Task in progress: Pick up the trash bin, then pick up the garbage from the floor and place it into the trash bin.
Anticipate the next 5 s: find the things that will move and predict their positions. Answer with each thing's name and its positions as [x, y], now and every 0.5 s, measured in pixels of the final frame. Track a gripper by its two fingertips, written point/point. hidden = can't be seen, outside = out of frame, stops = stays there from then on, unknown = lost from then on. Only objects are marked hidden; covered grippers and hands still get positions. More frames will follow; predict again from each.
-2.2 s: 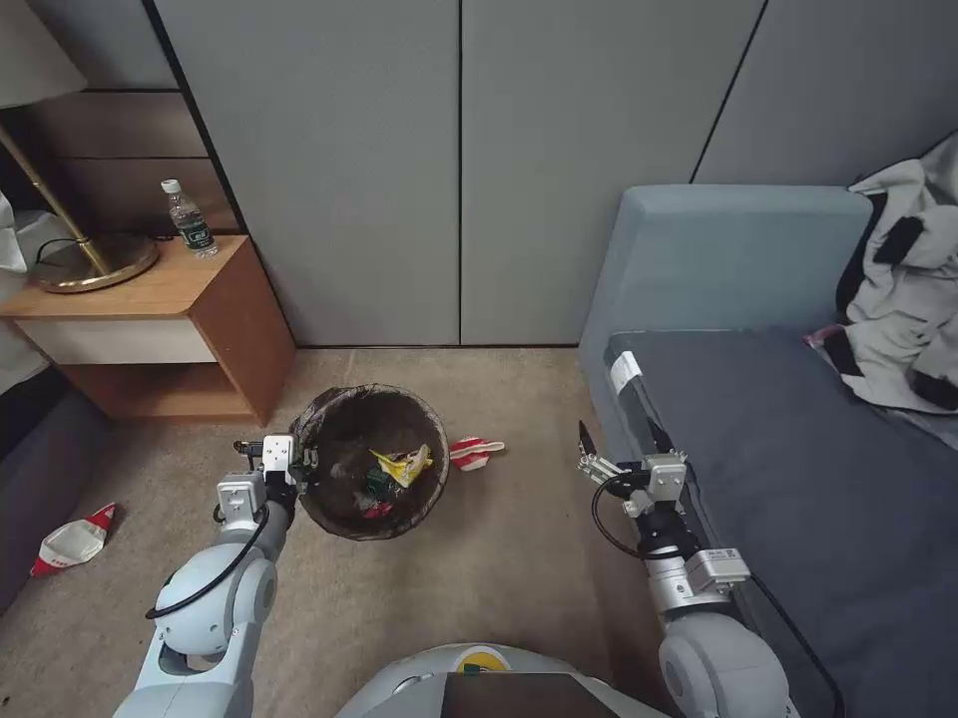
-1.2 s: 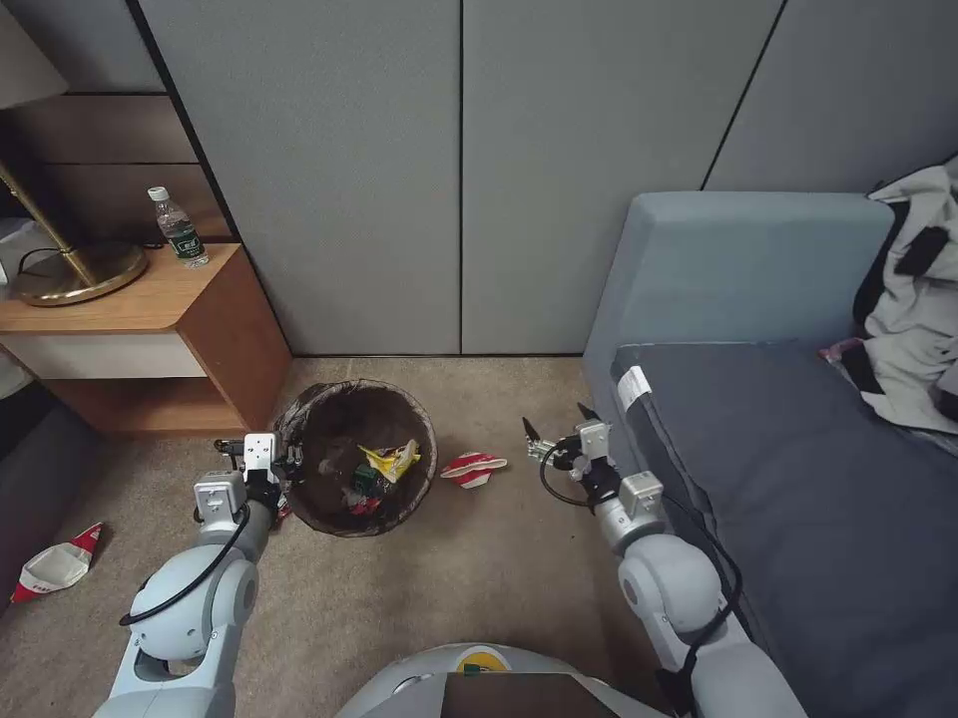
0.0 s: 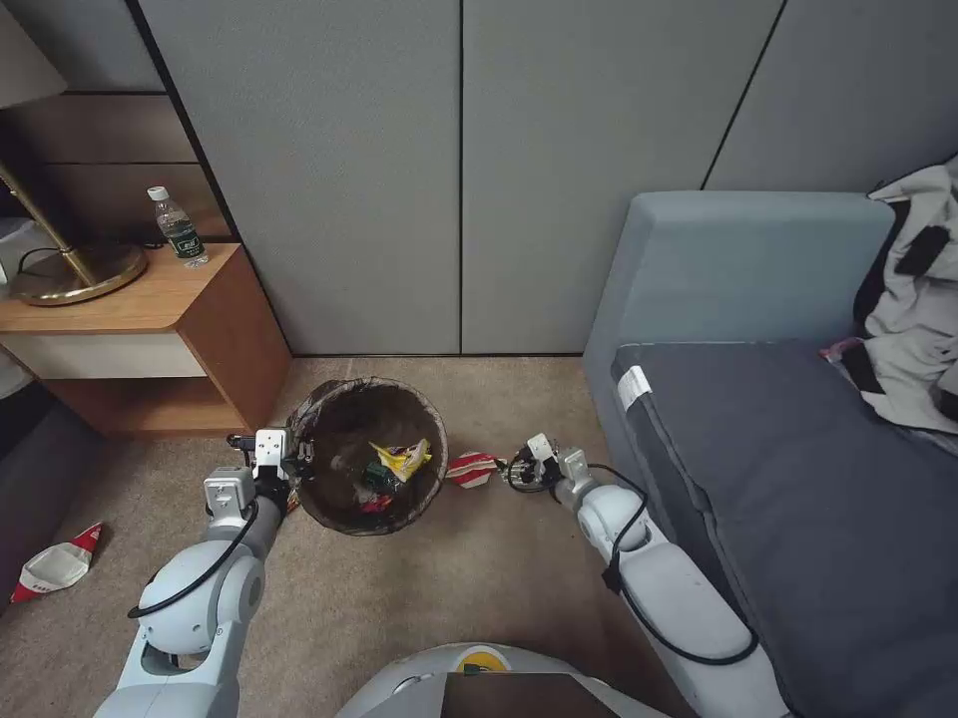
red and white paper bag: [474, 470] [474, 470] [474, 470] [474, 470] [474, 470] [473, 473] [472, 476] [481, 450] [492, 416] [507, 350] [449, 382]
robot's left gripper: [312, 423]/[314, 423] [313, 424]/[315, 424] [313, 425]/[315, 425] [312, 426]/[314, 426] [313, 427]/[315, 426] [314, 427]/[316, 427] [314, 426]/[317, 426] [315, 427]/[317, 427] [318, 426]/[320, 426] [326, 426]/[328, 426] [331, 426]/[334, 426]
robot's right gripper: [530, 440]/[493, 461] [518, 442]/[485, 468] [505, 448]/[476, 476] [495, 443]/[469, 473] [492, 454]/[467, 484] [490, 460]/[468, 487] [479, 470]/[470, 480] [478, 465]/[477, 465] [511, 431]/[511, 431] [519, 370]/[519, 370] [454, 390]/[454, 390]

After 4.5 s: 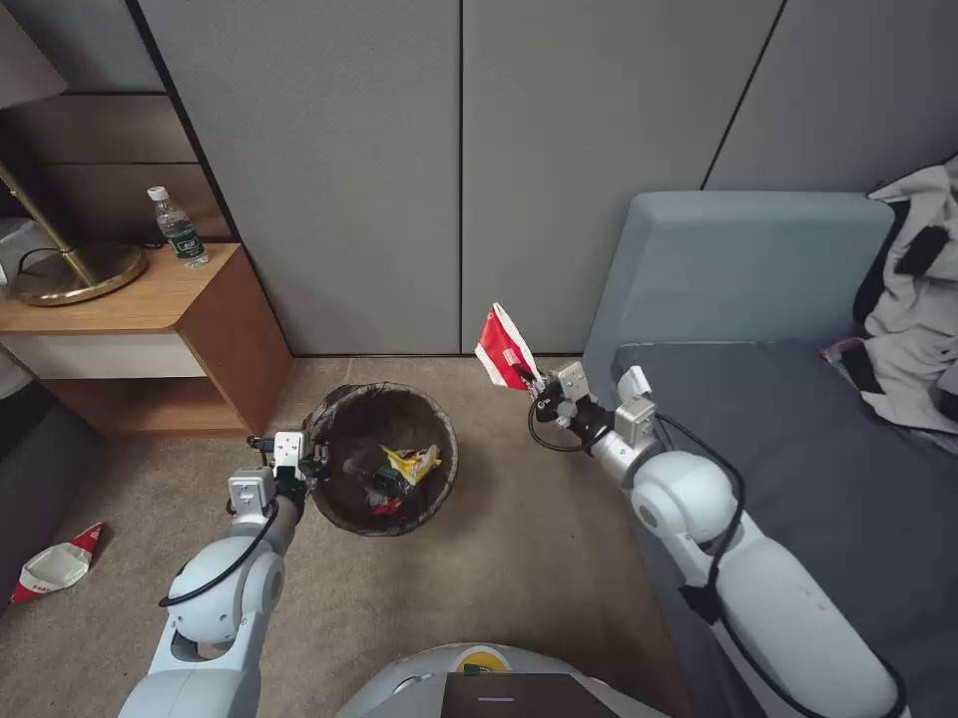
red and white paper bag: [507, 350] [449, 382] [400, 417] [389, 462] [369, 484] [363, 488] [360, 488] [358, 489] stops
robot's right gripper: [519, 370]/[519, 370] [454, 390]/[454, 390] [412, 429]/[412, 429] [406, 431]/[389, 453] [428, 383]/[384, 430] [492, 340]/[440, 381] [600, 370]/[539, 388] [636, 402]/[572, 416] [635, 409]/[571, 420] stops

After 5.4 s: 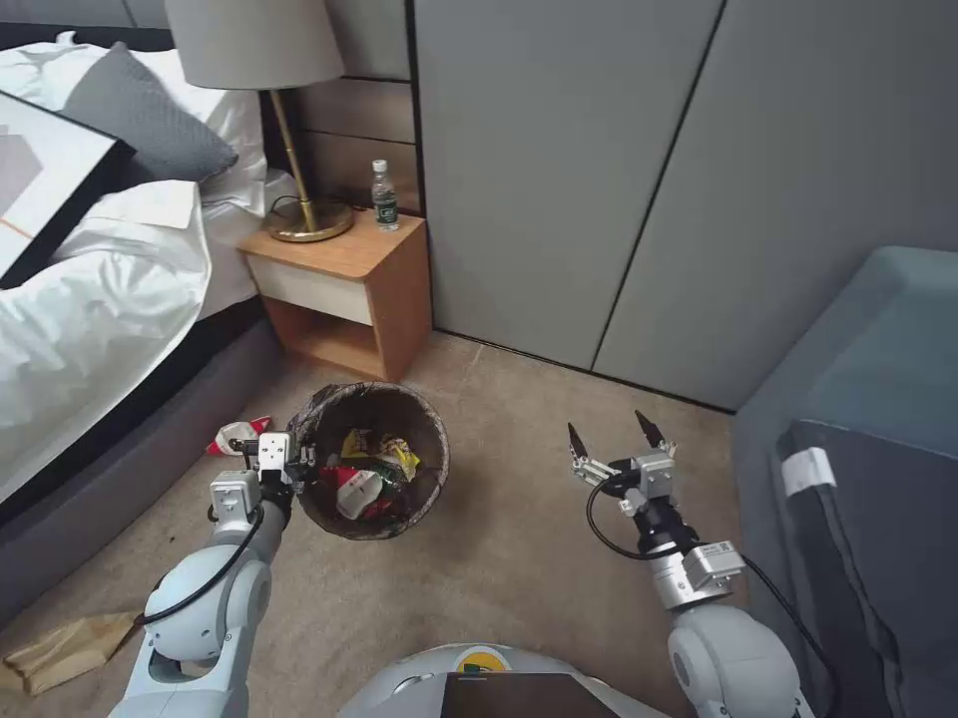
yellow and silver snack wrapper: hidden [445, 441] [482, 442] [521, 446] [565, 457] [604, 471] [612, 474] [614, 479] [621, 503] [627, 521] [633, 528]
robot's right gripper: [634, 416]/[571, 427] [633, 415]/[570, 426] [633, 417]/[570, 428] [633, 422]/[571, 432] [636, 420]/[573, 429] [644, 419]/[581, 425] [654, 419]/[590, 422] [657, 422]/[593, 423] [656, 423]/[592, 425] [652, 423]/[588, 426] [668, 445]/[605, 445]

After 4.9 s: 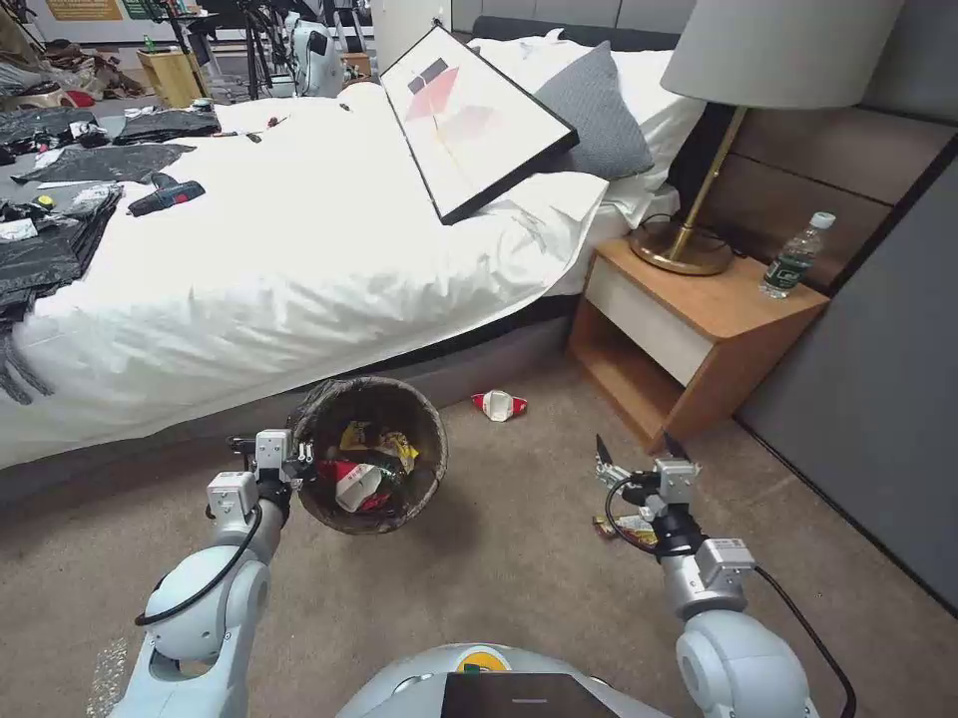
yellow and silver snack wrapper: [633, 528] [633, 528] [633, 528] [633, 528] [633, 528] [631, 525] [630, 523] [627, 518] [624, 510] [626, 510] [581, 461]
robot's right gripper: [663, 438]/[599, 439] [694, 499]/[635, 487] [694, 532]/[641, 509] [684, 543]/[634, 520] [671, 554]/[625, 528] [660, 548]/[617, 520] [653, 538]/[611, 509] [648, 529]/[608, 501] [637, 524]/[619, 511] [629, 518]/[629, 518] [638, 477]/[638, 477]

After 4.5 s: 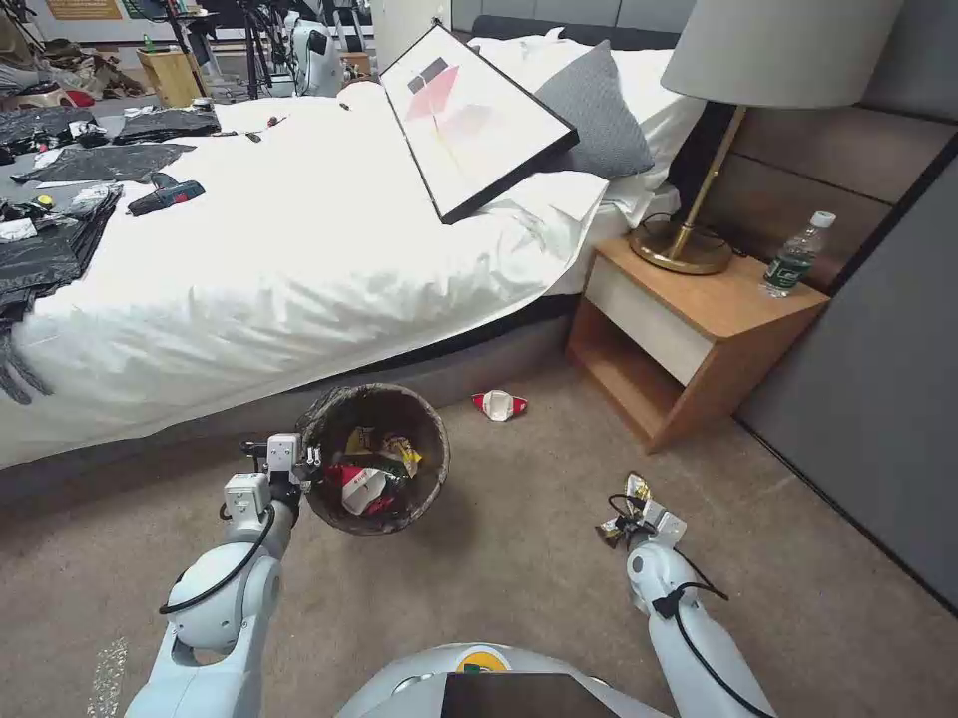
yellow and silver snack wrapper: [626, 510] [581, 461] [536, 412] [488, 381] [430, 402] [406, 425] [395, 440] [392, 451] [393, 457] stops
robot's right gripper: [629, 518]/[629, 518] [638, 477]/[638, 477] [573, 390]/[573, 390] [493, 382]/[493, 382] [439, 404]/[439, 404] [412, 431]/[411, 433] [417, 424]/[389, 442] [428, 420]/[378, 454] [438, 391]/[386, 423] [530, 351]/[473, 370] [617, 363]/[556, 371]

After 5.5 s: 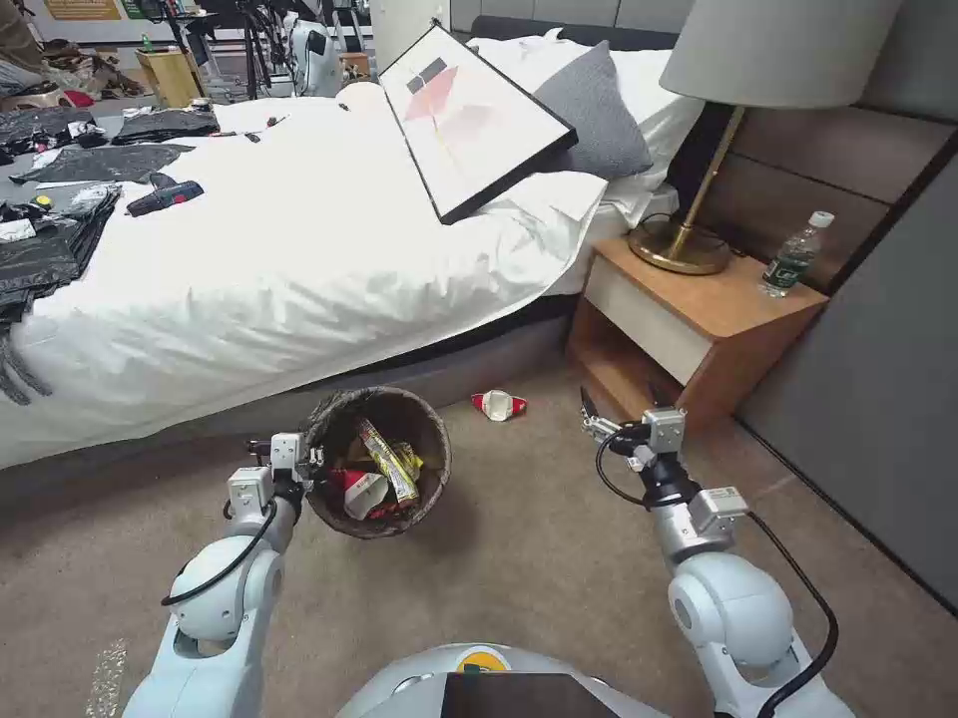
robot's right gripper: [646, 384]/[583, 391] [641, 396]/[580, 402] [631, 402]/[570, 409] [628, 403]/[568, 410] [626, 402]/[566, 409] [625, 401]/[565, 408] [618, 403]/[561, 411] [588, 409]/[539, 420] [569, 422]/[527, 438] [545, 421]/[506, 439] [538, 424]/[502, 443]

